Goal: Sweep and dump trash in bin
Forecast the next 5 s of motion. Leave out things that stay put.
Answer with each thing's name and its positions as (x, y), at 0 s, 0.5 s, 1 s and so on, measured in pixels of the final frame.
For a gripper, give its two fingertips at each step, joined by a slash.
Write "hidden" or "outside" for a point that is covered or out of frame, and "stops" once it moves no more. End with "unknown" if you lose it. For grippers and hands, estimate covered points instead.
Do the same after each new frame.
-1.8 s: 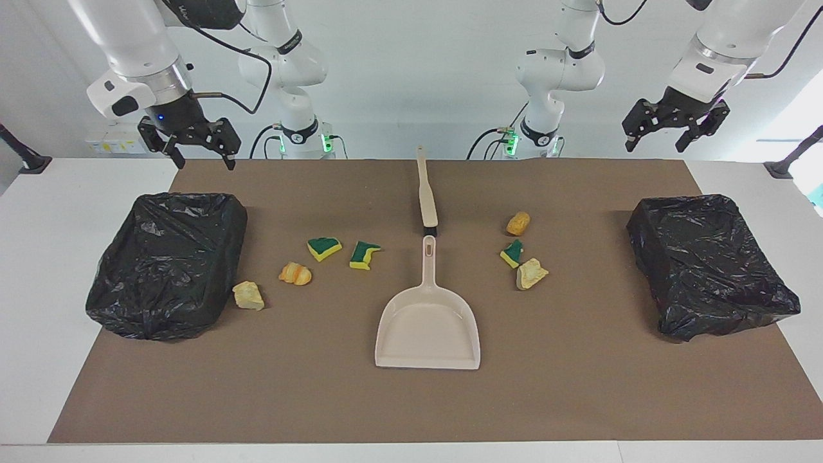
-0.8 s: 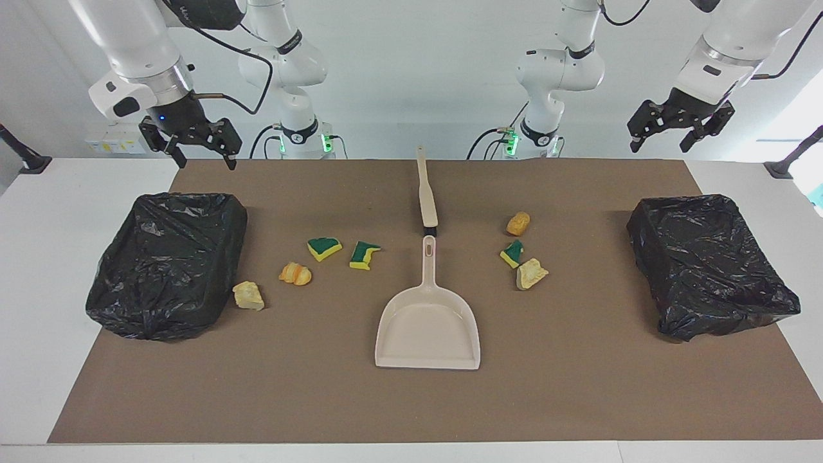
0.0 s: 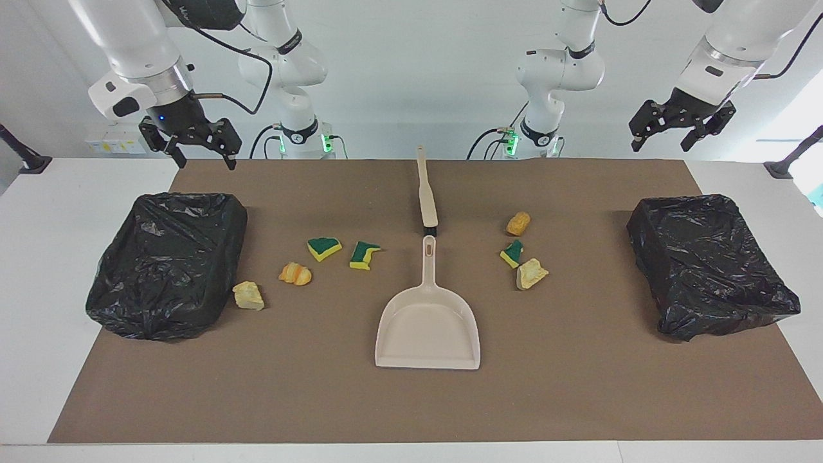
robot's left gripper: (638, 148)/(684, 147) (634, 148)/(680, 147) (583, 144)/(629, 146) (515, 151)/(556, 152) (471, 156)/(507, 157) (429, 157)/(461, 157) (415, 165)/(445, 163) (415, 172)/(445, 170) (412, 173)/(441, 172) (412, 173)/(437, 173) (420, 175)/(428, 175)
robot's right gripper: (185, 165)/(231, 167) (185, 165)/(231, 167) (188, 165)/(234, 166) (198, 170)/(243, 171) (234, 202)/(277, 200) (280, 236)/(320, 234) (319, 248)/(359, 247) (359, 252)/(398, 253) (399, 263)/(437, 265) (415, 271)/(449, 272) (415, 272)/(441, 274)

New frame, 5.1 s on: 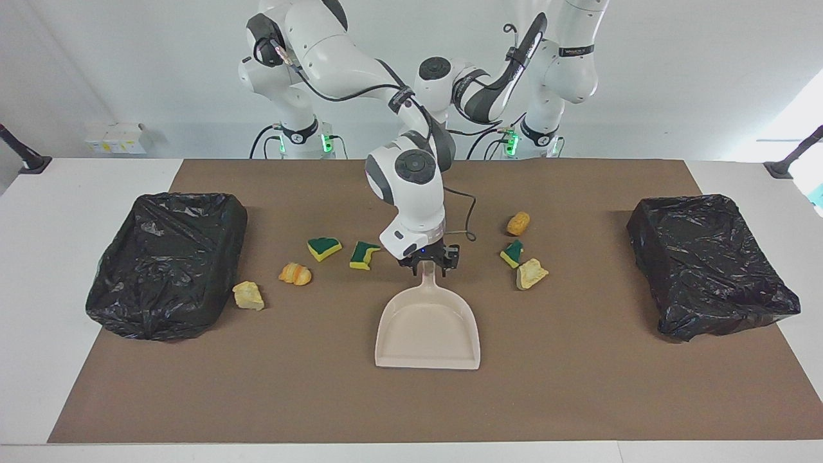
beige dustpan: (428, 319) (428, 319) (424, 320) (392, 321) (385, 311) (394, 277) (404, 264) (403, 257) (405, 258) (407, 258) (412, 257)
beige hand brush: hidden hidden hidden (455, 203) (477, 211) (530, 230) (554, 239) (559, 253) (528, 251) (503, 246) (457, 239)
green and yellow sponge piece: (512, 253) (512, 253) (512, 253) (512, 253) (512, 253) (512, 253) (512, 253) (512, 253) (500, 252) (479, 251) (426, 263)
pale croissant piece: (531, 274) (531, 274) (531, 274) (531, 274) (531, 274) (531, 274) (531, 274) (531, 274) (507, 275) (489, 277) (445, 274)
robot's left gripper: (420, 175)/(428, 175) (423, 172)/(431, 172) (435, 175)/(444, 173) (459, 182)/(468, 181) (489, 195)/(498, 193) (527, 207)/(536, 206) (538, 215)/(548, 214) (547, 227)/(556, 226) (514, 225)/(523, 225) (462, 214)/(470, 214) (432, 210)/(441, 209)
robot's right gripper: (415, 272)/(440, 273) (422, 271)/(434, 271) (399, 269)/(411, 268) (354, 261)/(366, 256) (351, 258)/(359, 249) (347, 253)/(351, 243) (357, 255)/(359, 244) (357, 253)/(358, 242) (358, 255)/(359, 245) (368, 255)/(369, 245) (369, 255)/(370, 245)

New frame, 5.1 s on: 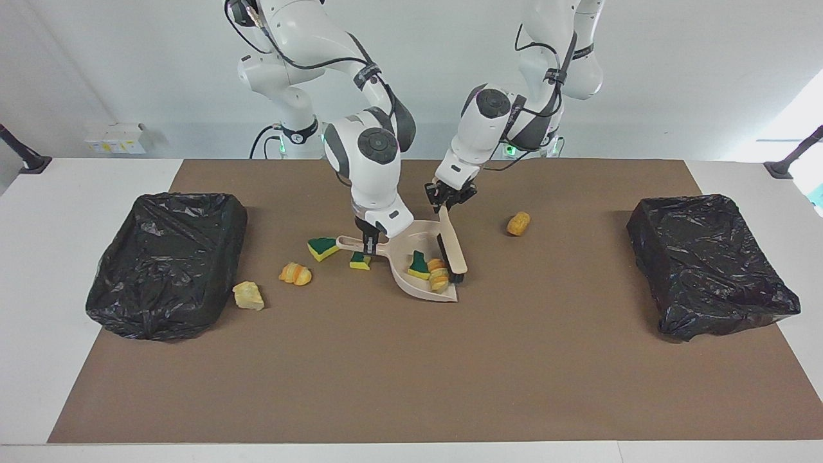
beige hand brush: (450, 238) (469, 222) (496, 202) (523, 185) (526, 185) (516, 212) (490, 227) (467, 232) (445, 226) (455, 209) (445, 180)
green and yellow sponge piece: (418, 265) (412, 264) (409, 264) (409, 265) (409, 265) (409, 262) (410, 261) (409, 258) (408, 256) (408, 259) (401, 260)
pale croissant piece: (438, 274) (434, 273) (432, 273) (432, 274) (432, 274) (431, 270) (433, 269) (427, 268) (422, 266) (428, 266) (421, 267)
small orange bread roll: (518, 224) (518, 224) (518, 224) (518, 224) (518, 224) (501, 234) (476, 248) (454, 253) (433, 252) stops
robot's left gripper: (430, 208)/(438, 208) (447, 192)/(455, 191) (487, 174)/(494, 171) (499, 164)/(506, 159) (511, 172)/(518, 169) (493, 191)/(500, 189) (459, 211)/(466, 209) (435, 211)/(443, 211) (433, 202)/(441, 202) (441, 186)/(449, 185) (433, 157)/(442, 156)

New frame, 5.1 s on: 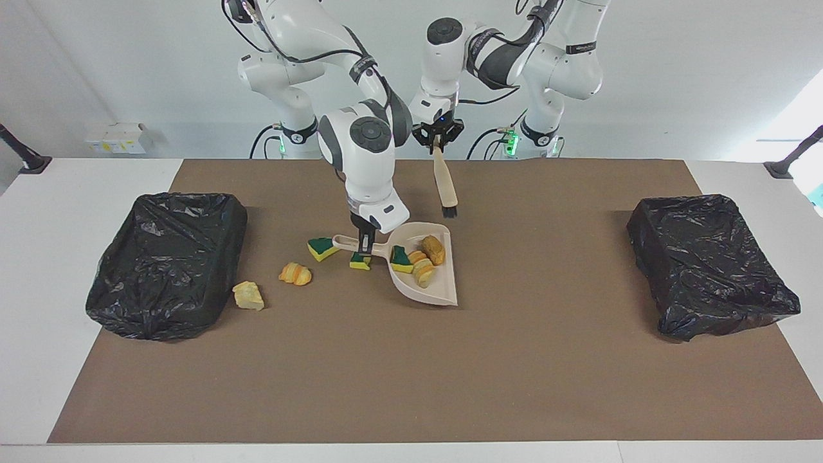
beige dustpan: (413, 261) (385, 256) (343, 246) (256, 231) (193, 227) (148, 231) (129, 233) (128, 222) (124, 210) (105, 200) (116, 209)
beige hand brush: (444, 176) (436, 167) (428, 167) (427, 174) (425, 177) stops
green and yellow sponge piece: (400, 260) (374, 256) (329, 247) (244, 232) (181, 226) (134, 226) (116, 226) (126, 217) (132, 210) (119, 206) (135, 216)
pale croissant piece: (420, 268) (396, 262) (351, 252) (269, 239) (207, 234) (161, 238) (143, 240) (165, 238) (179, 242) (182, 242) (185, 239)
small orange bread roll: (433, 250) (408, 242) (364, 230) (285, 217) (226, 214) (183, 222) (167, 227) (192, 231) (210, 233) stops
robot's left gripper: (431, 153)/(440, 152) (421, 143)/(429, 142) (416, 147)/(424, 147) (417, 153)/(425, 152) (415, 154)/(426, 154) (409, 159)/(438, 158) (441, 181)/(473, 180) (495, 173)/(532, 173) (544, 156)/(584, 156) (586, 144)/(630, 144) (600, 149)/(645, 148)
robot's right gripper: (366, 255)/(368, 245) (320, 253)/(321, 242) (261, 242)/(261, 230) (186, 229)/(189, 217) (124, 218)/(128, 207) (71, 213)/(78, 202) (63, 198)/(75, 188) (64, 177)/(75, 167) (48, 162)/(60, 153) (27, 144)/(41, 136) (64, 169)/(76, 160)

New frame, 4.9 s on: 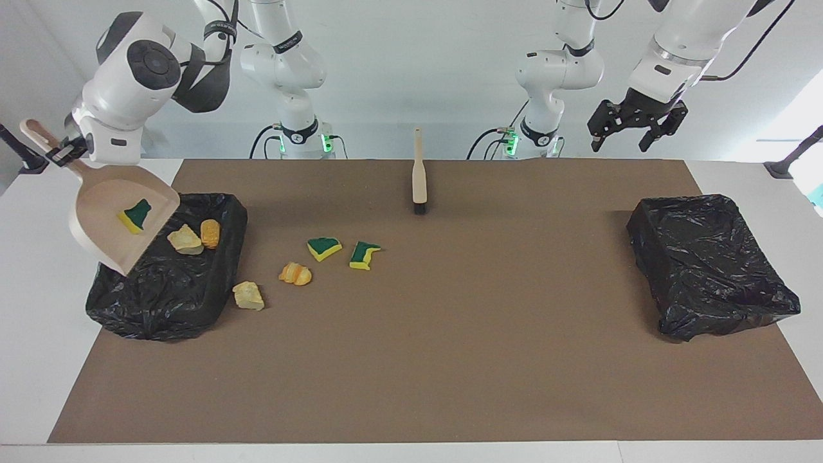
beige dustpan: (116, 210) (116, 209) (123, 213) (97, 207) (117, 218) (121, 219) (143, 206) (190, 216) (224, 221) (266, 225) (359, 239)
green and yellow sponge piece: (134, 216) (139, 215) (151, 218) (130, 216) (151, 231) (165, 244) hidden (166, 244) stops
robot's left gripper: (599, 149)/(643, 148) (605, 148)/(651, 148) (607, 146)/(653, 147) (614, 146)/(660, 147) stops
robot's right gripper: (62, 166)/(73, 157) (38, 155)/(48, 145) (59, 170)/(68, 159) (43, 172)/(51, 161) (62, 178)/(68, 166) (76, 188)/(82, 176) (75, 169)/(82, 158) (142, 181)/(152, 172) (212, 177)/(224, 171) (286, 171)/(299, 169) (356, 189)/(369, 188)

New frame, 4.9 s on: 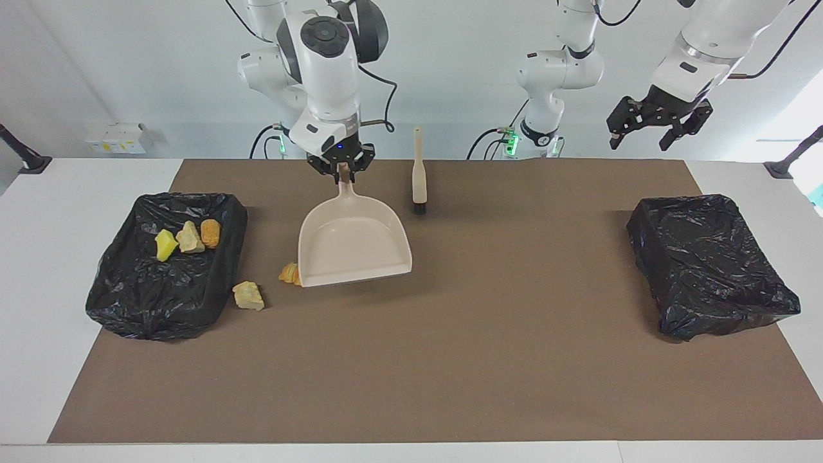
beige dustpan: (352, 235) (376, 246) (400, 260) (426, 285) stops
robot's left gripper: (616, 145)/(662, 146) (616, 145)/(662, 146) (616, 145)/(662, 146) (617, 145)/(663, 146) (617, 145)/(663, 146) (620, 146)/(666, 146) (611, 149)/(657, 151) (561, 162)/(606, 165) (507, 188)/(549, 194) (442, 209)/(479, 214) (411, 224)/(445, 227)
robot's right gripper: (335, 181)/(348, 179) (386, 206)/(399, 205) (413, 232)/(425, 231) (410, 244)/(432, 243) (404, 236)/(439, 234) (393, 196)/(430, 195) (404, 165)/(438, 167) (401, 152)/(433, 154) (403, 144)/(432, 147) (406, 147)/(431, 149) (411, 150)/(425, 151)

